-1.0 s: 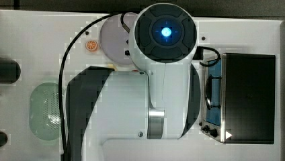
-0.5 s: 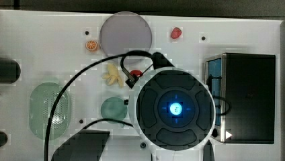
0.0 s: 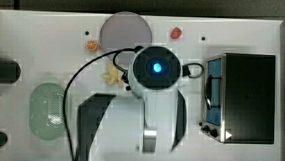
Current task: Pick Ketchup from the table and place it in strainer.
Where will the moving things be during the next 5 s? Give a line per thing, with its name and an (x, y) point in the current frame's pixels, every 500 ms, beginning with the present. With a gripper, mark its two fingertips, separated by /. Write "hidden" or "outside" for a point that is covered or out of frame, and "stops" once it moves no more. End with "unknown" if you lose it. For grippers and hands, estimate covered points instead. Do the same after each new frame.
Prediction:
red ketchup bottle: hidden (138, 93) (138, 93) (138, 92) (139, 91) (139, 90) (137, 88) (111, 82) (70, 104) (52, 109) (53, 109)
gripper: (158, 95)/(133, 83) (154, 98)/(132, 97) (149, 87)/(129, 91) (148, 91)/(130, 95) (148, 92)/(133, 95) (147, 92)/(135, 94) (148, 91)/(133, 94) (118, 88)/(100, 92) (75, 109)/(58, 112) (51, 114)/(35, 115) (54, 115)/(37, 113)

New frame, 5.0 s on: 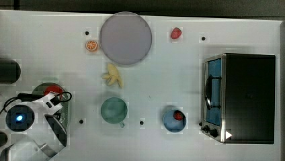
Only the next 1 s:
gripper: (53, 114)/(37, 113) (59, 114)/(37, 112) (68, 107)/(46, 103)

